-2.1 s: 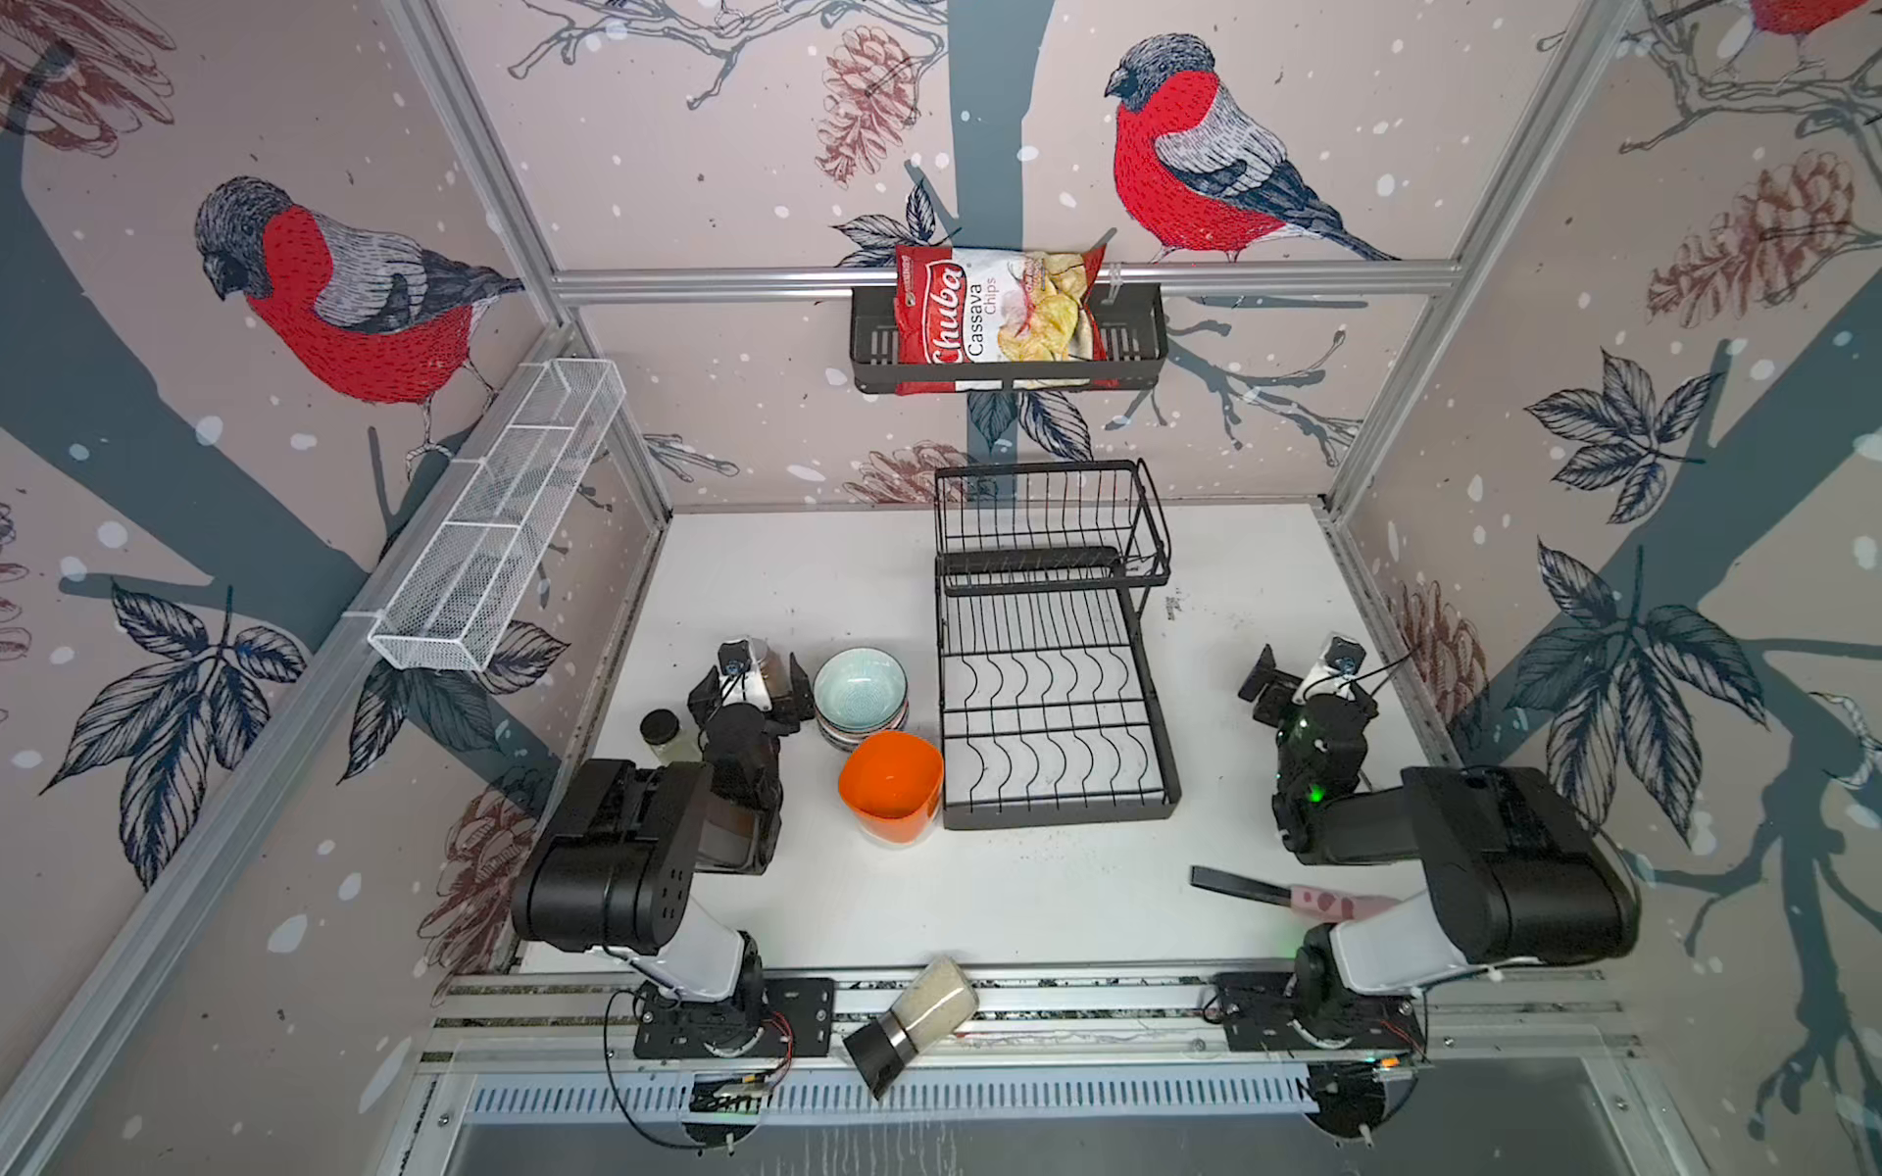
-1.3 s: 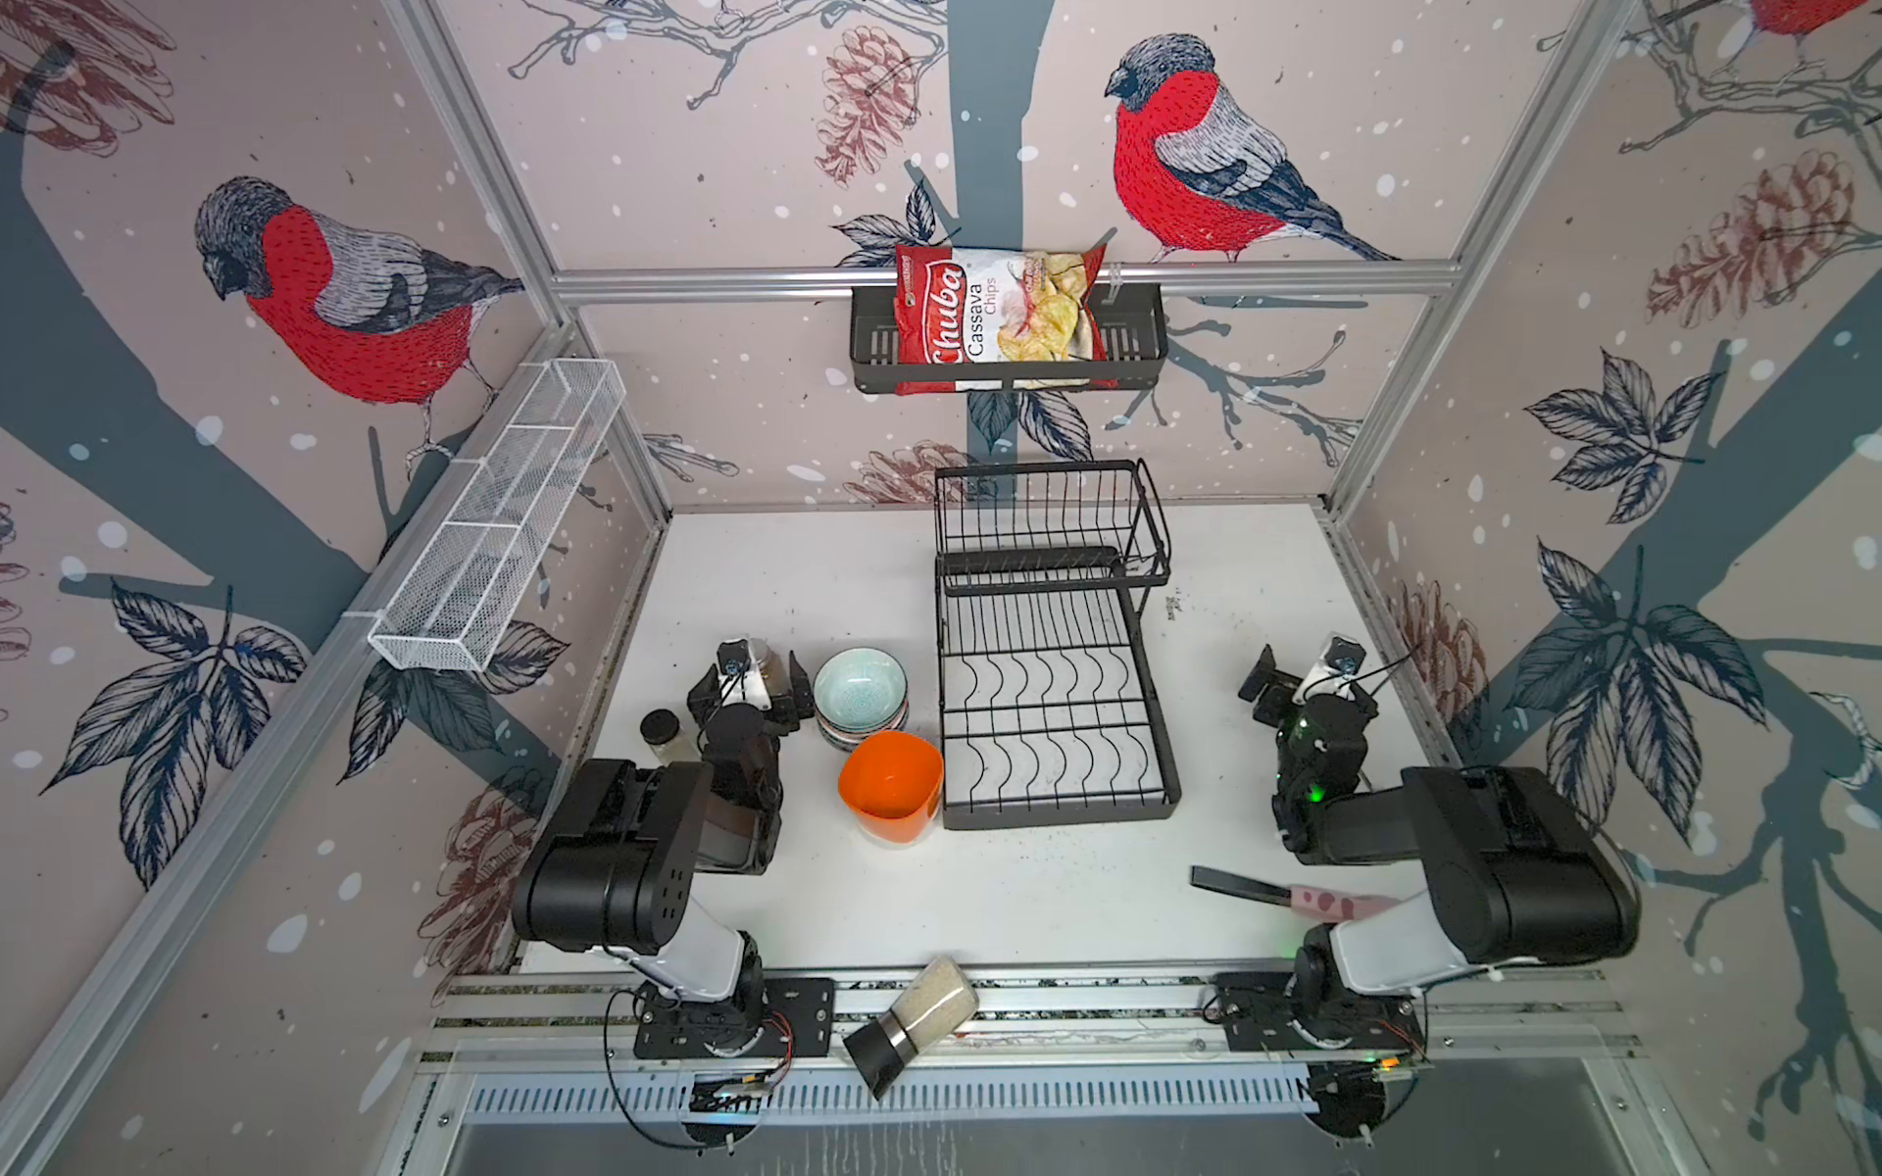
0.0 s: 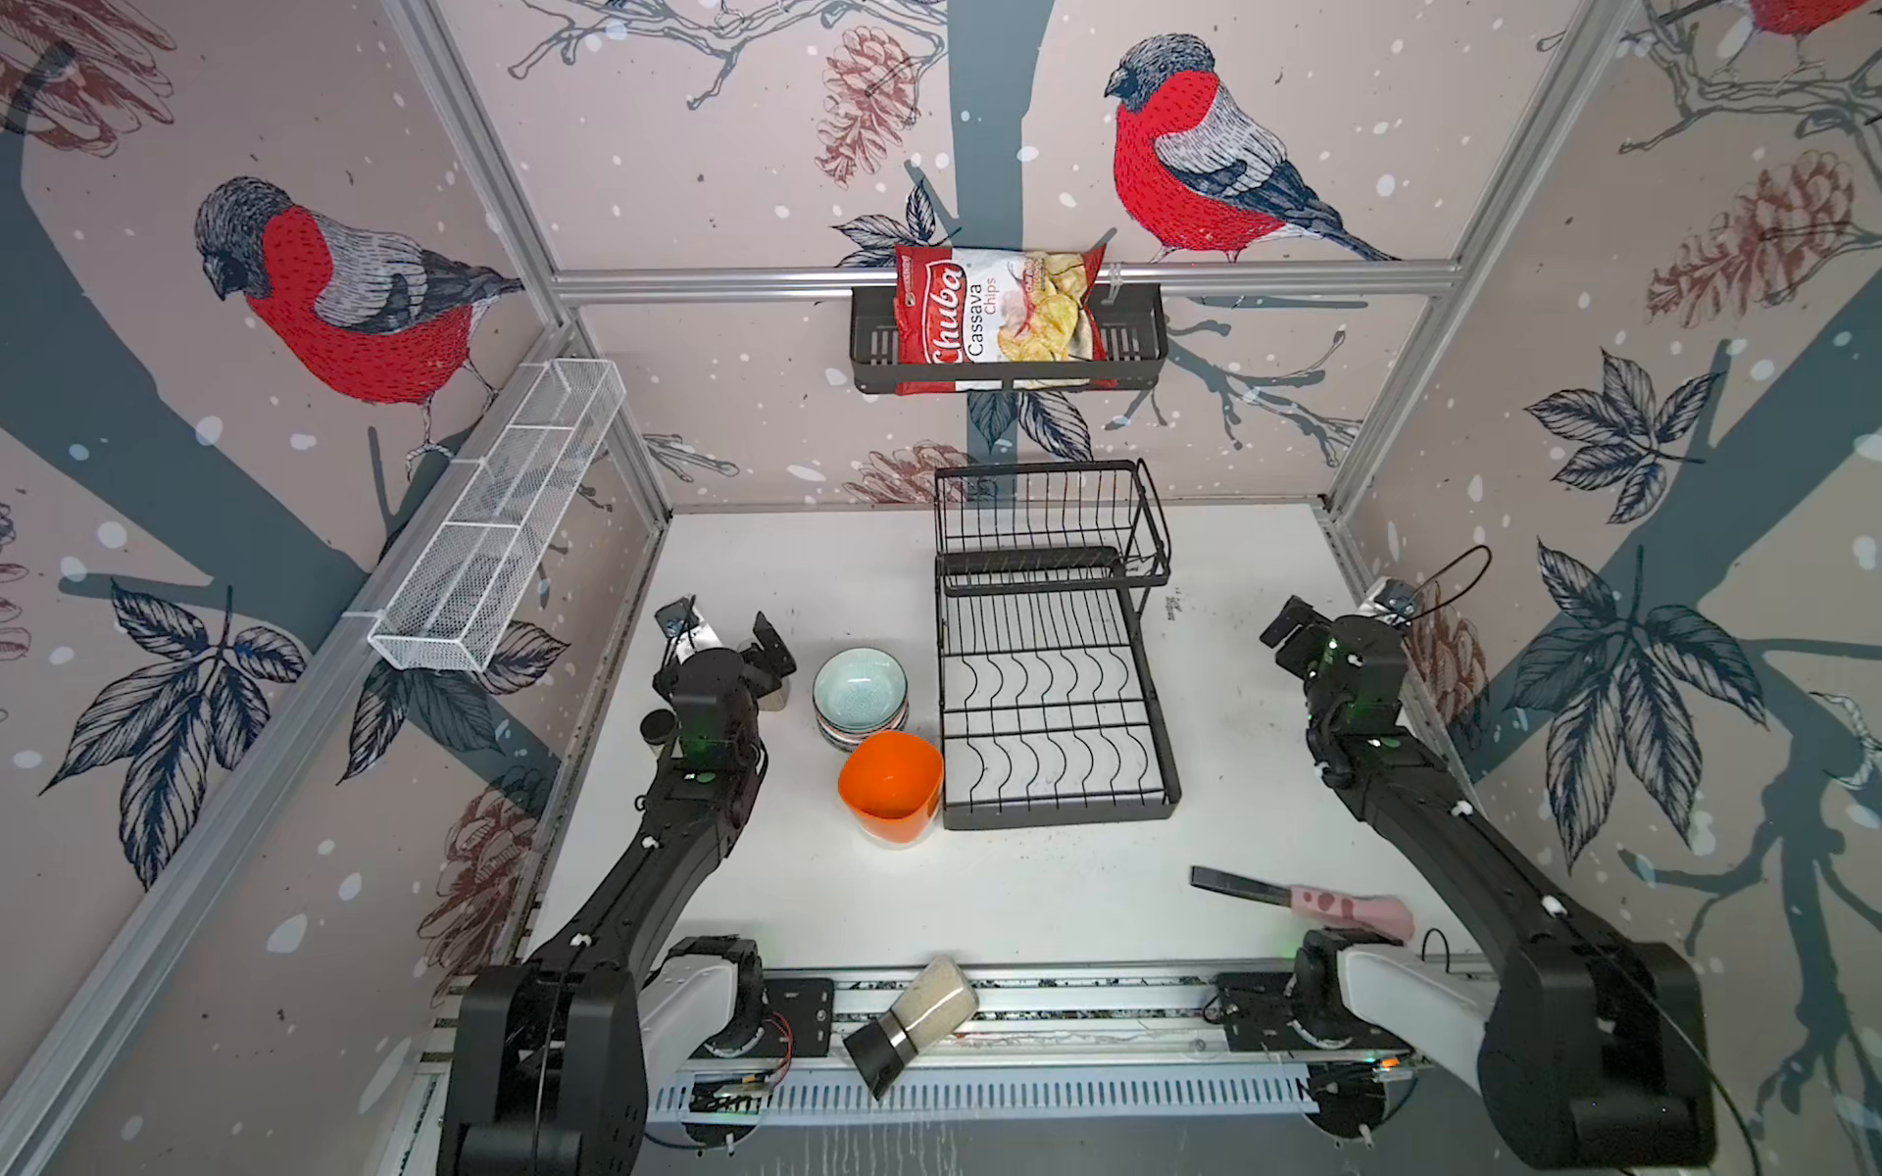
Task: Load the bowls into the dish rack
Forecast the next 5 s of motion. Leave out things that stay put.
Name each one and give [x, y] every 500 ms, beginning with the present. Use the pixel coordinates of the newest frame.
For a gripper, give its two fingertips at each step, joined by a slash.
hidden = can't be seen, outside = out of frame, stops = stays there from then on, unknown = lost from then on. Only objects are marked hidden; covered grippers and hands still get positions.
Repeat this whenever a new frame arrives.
orange bowl: [891, 779] [891, 779] [891, 779] [891, 779] [892, 778] [893, 777] [894, 776] [900, 766] [924, 760] [971, 747] [1020, 720]
robot's left gripper: [690, 648]/[760, 617] [730, 692]/[795, 651] [743, 744]/[810, 701] [781, 785]/[849, 753] [810, 786]/[870, 768] [834, 782]/[866, 773] [847, 783]/[856, 781] [851, 785]/[855, 784] [884, 773]/[888, 772] [927, 751]/[930, 750] [985, 724]/[988, 724]
robot's right gripper: [1292, 601]/[1361, 642] [1243, 604]/[1313, 638] [1198, 620]/[1264, 642] [1169, 631]/[1232, 644] [1160, 641]/[1219, 652] [1158, 646]/[1216, 657] [1157, 647]/[1214, 657] [1156, 647]/[1212, 657] [1148, 651]/[1204, 661] [1130, 651]/[1184, 660] [1125, 658]/[1166, 663]

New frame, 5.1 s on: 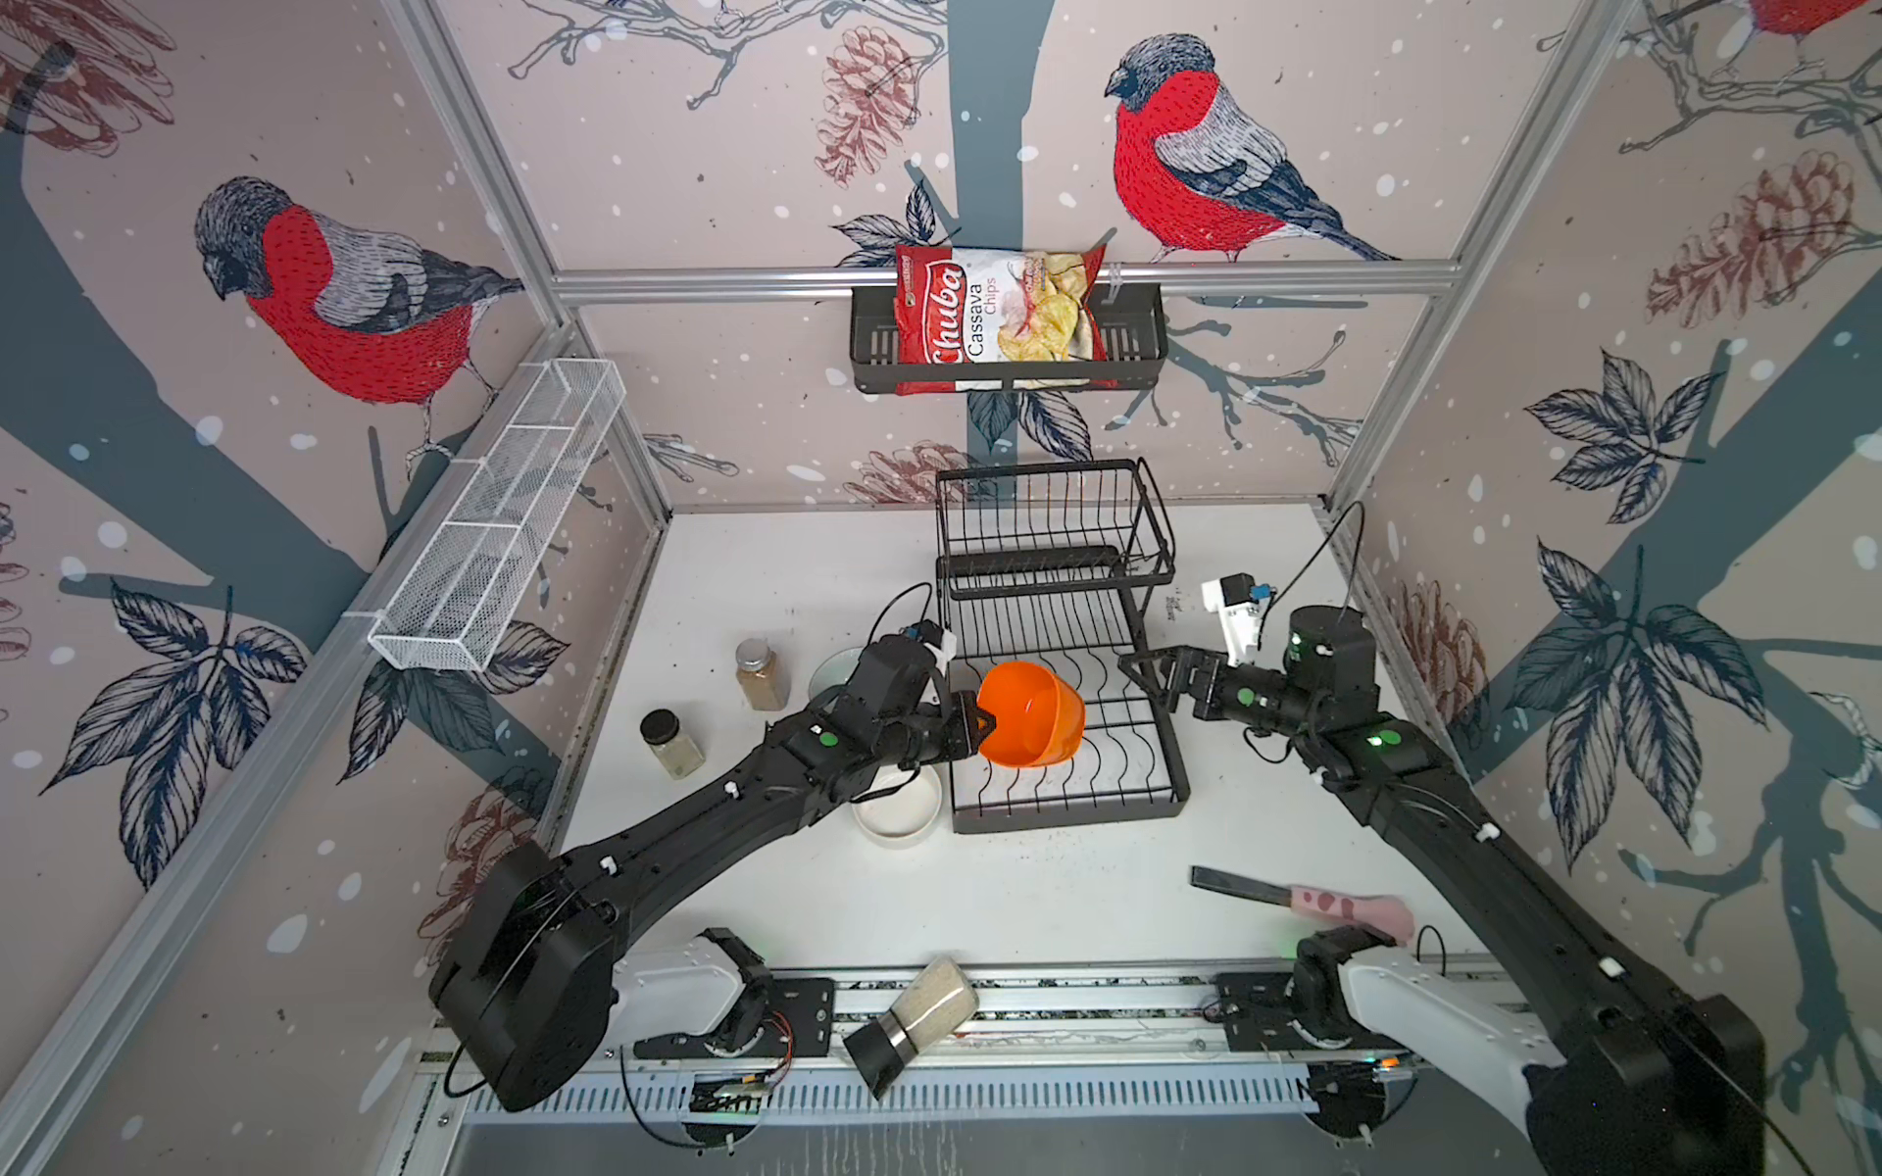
orange bowl: [1029, 714] [1047, 691] [1064, 679] stops
robot's left gripper: [991, 723]/[995, 723] [1014, 702]/[1016, 702] [1031, 688]/[1033, 687] stops
robot's right gripper: [1122, 661]/[1160, 664] [1097, 691]/[1127, 679] [1082, 699]/[1116, 684] [1073, 691]/[1108, 678] stops

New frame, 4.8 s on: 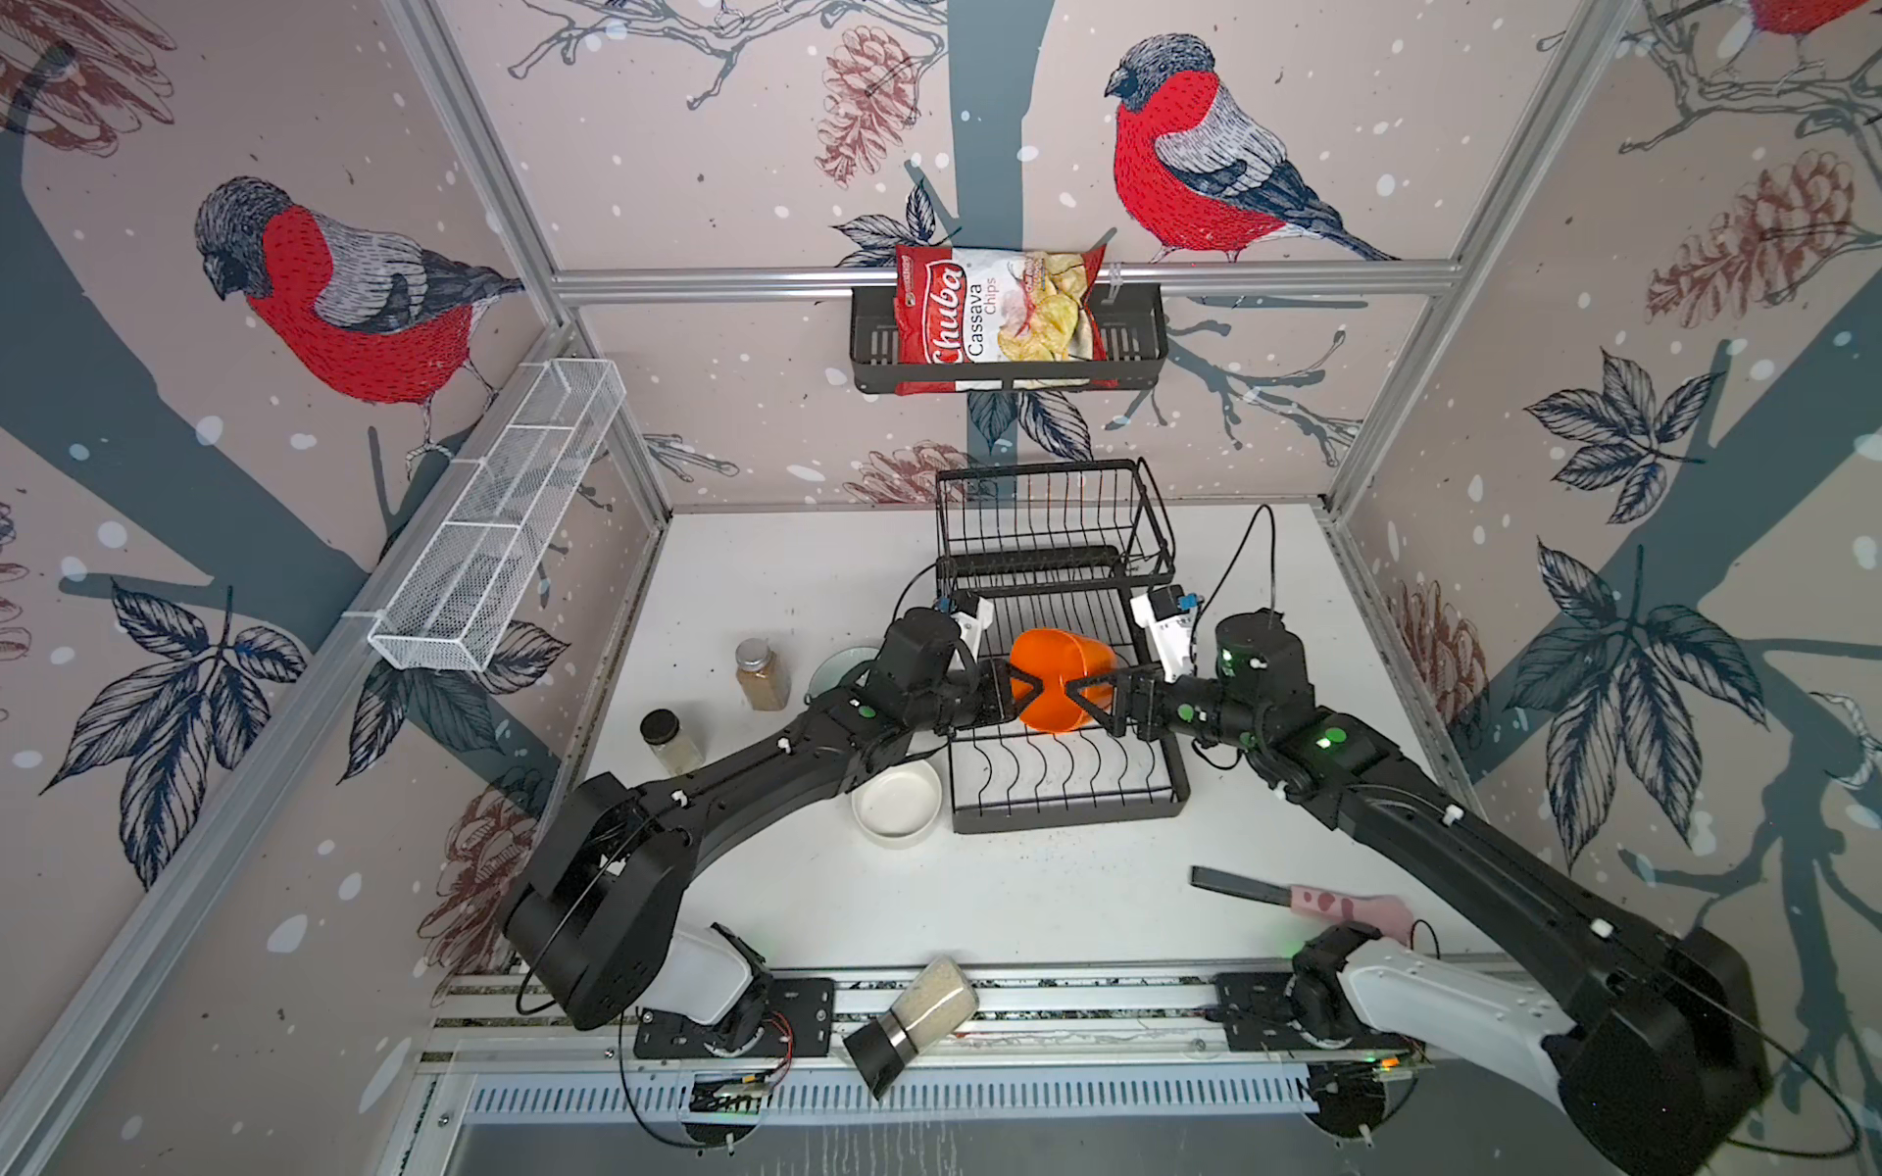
orange bowl: [1062, 679] [1059, 679] [1070, 677] [1081, 675] [1078, 676] [1060, 678] [1067, 658] [1074, 639] [1074, 625] [1078, 604] [1077, 595]
robot's left gripper: [1030, 688]/[1044, 686] [1022, 688]/[1044, 684] [1011, 685]/[1051, 677] [975, 676]/[1022, 667] [918, 678]/[971, 668] [880, 690]/[939, 678] [871, 696]/[932, 685] stops
robot's right gripper: [1069, 688]/[1104, 678] [1066, 688]/[1102, 679] [1075, 684]/[1114, 677] [1085, 679]/[1129, 671] [1071, 685]/[1121, 670] [1042, 694]/[1095, 670] [1044, 682]/[1098, 654] [1049, 671]/[1096, 640] [1050, 658]/[1089, 625] [1059, 637]/[1093, 604] [1062, 625]/[1091, 592]

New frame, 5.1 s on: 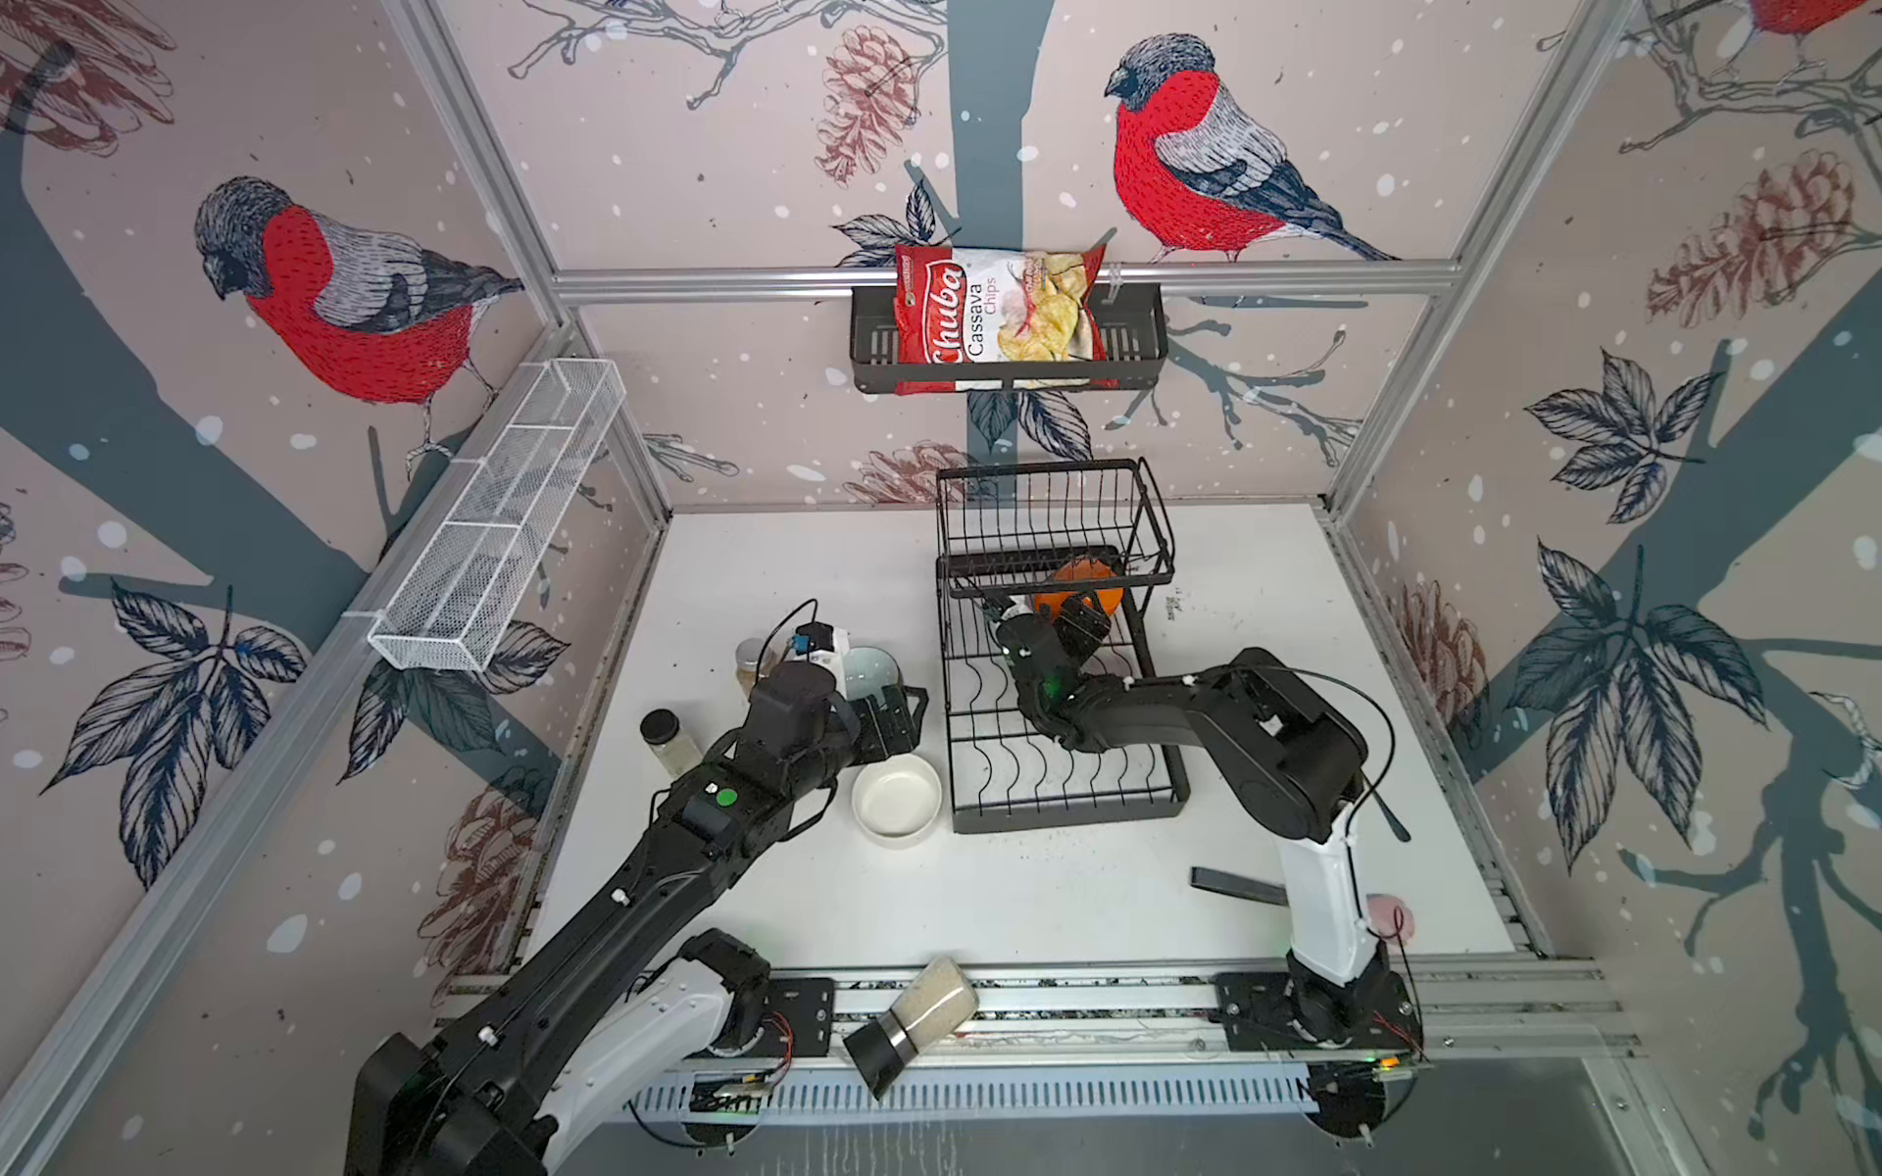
robot's right gripper: [1061, 626]/[1090, 592] [1056, 632]/[1087, 591] [1048, 634]/[1086, 591] [1044, 647]/[1084, 603] [1033, 646]/[1079, 604] [1044, 629]/[1093, 592] [1031, 633]/[1082, 595] [1009, 663]/[1068, 625] [1013, 709]/[1078, 675] [1002, 727]/[1065, 693] [1002, 735]/[1066, 700]

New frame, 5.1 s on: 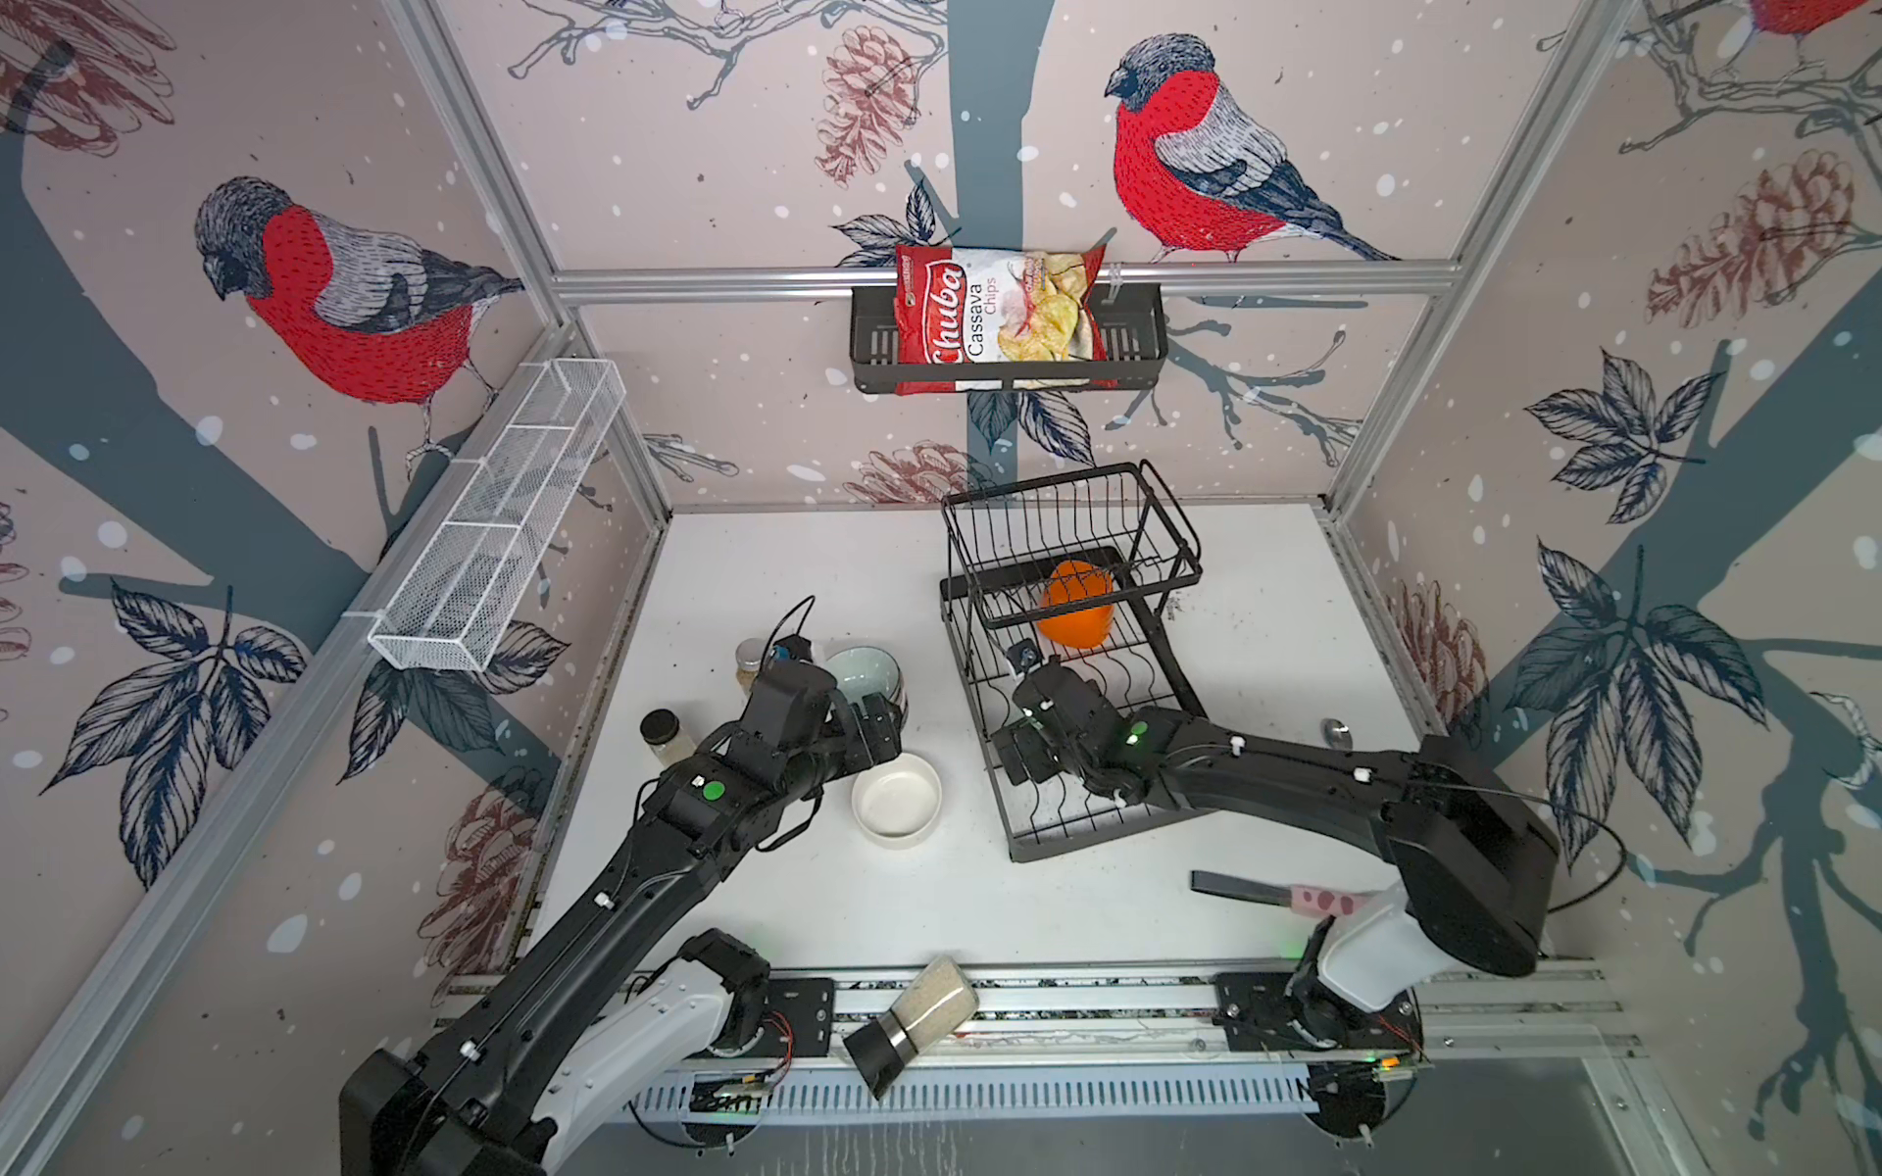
white bowl: [897, 800] [897, 800] [897, 800] [897, 800] [897, 800] [895, 804] [897, 801] [913, 780] [949, 752] [991, 722] [1008, 712]
robot's left gripper: [832, 734]/[898, 712] [828, 768]/[894, 747] [832, 809]/[890, 788] [836, 823]/[880, 808] [848, 824]/[870, 817] [853, 820]/[857, 819] [853, 816]/[856, 815] [868, 796]/[872, 795] [914, 757]/[918, 756] [960, 726]/[963, 726] [977, 714]/[981, 714]
robot's right gripper: [1002, 737]/[1065, 702] [1010, 757]/[1072, 719] [1047, 717]/[1116, 686] [1046, 719]/[1116, 689] [1045, 726]/[1113, 696] [1042, 729]/[1110, 699] [1030, 728]/[1097, 697] [1016, 730]/[1079, 697] [1035, 720]/[1087, 692] [1038, 736]/[1079, 710] [1036, 735]/[1072, 715]

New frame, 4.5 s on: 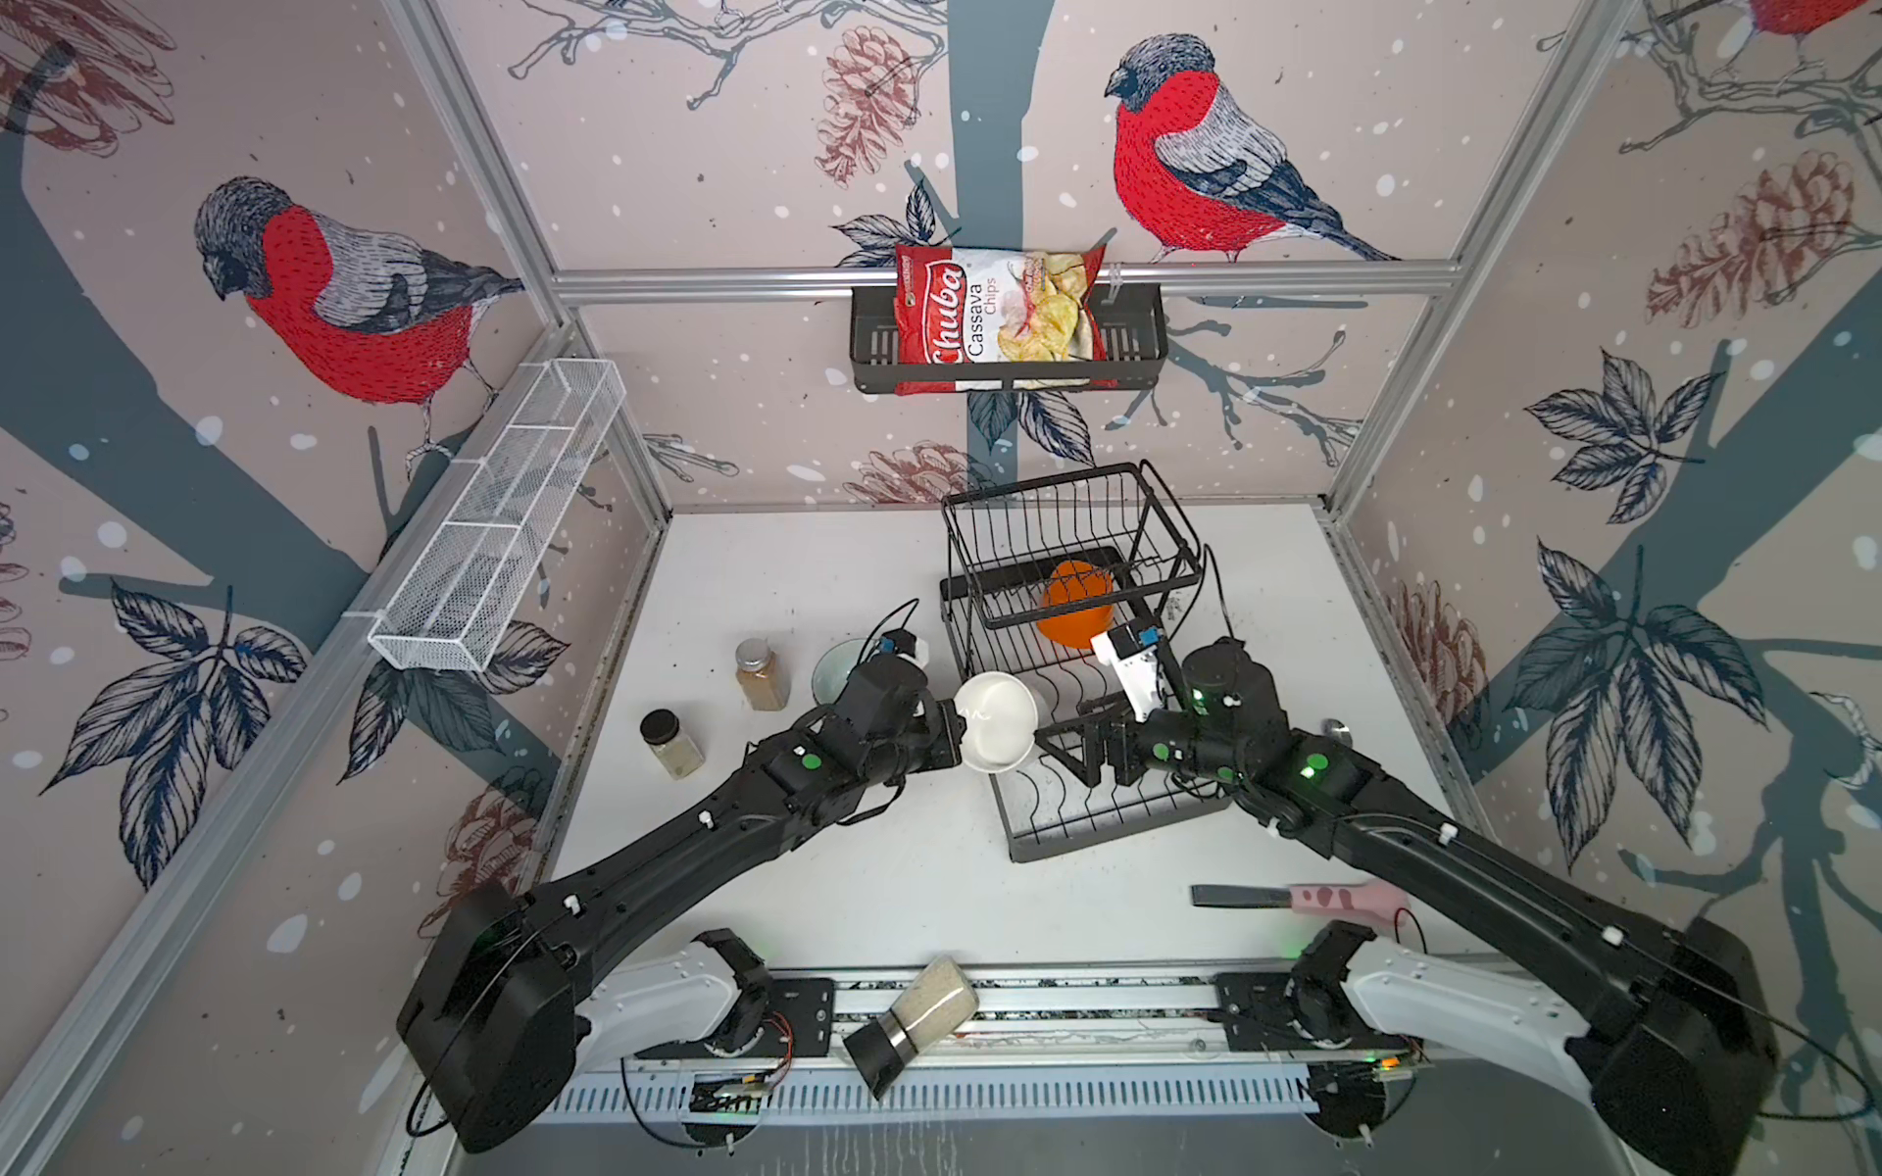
white bowl: [994, 720] [1009, 711] [1019, 706] [1025, 703] [1026, 704] [1026, 705] [1034, 708] stops
robot's left gripper: [961, 725]/[965, 724] [978, 714]/[982, 713] [985, 708]/[988, 708] [995, 705]/[998, 705] [997, 707]/[1000, 707] [993, 710]/[999, 709] [989, 708]/[1008, 705] [982, 694]/[1014, 689] [930, 701]/[973, 695] [892, 706]/[937, 696] [882, 710]/[927, 699]
robot's right gripper: [1037, 736]/[1078, 710] [1036, 734]/[1072, 714] [1042, 714]/[1071, 701] [1042, 714]/[1065, 706] [1045, 711]/[1066, 705] [1040, 713]/[1063, 705] [1045, 713]/[1070, 705] [1052, 709]/[1081, 699] [1049, 699]/[1082, 681] [1035, 711]/[1066, 686] [1033, 704]/[1060, 676]

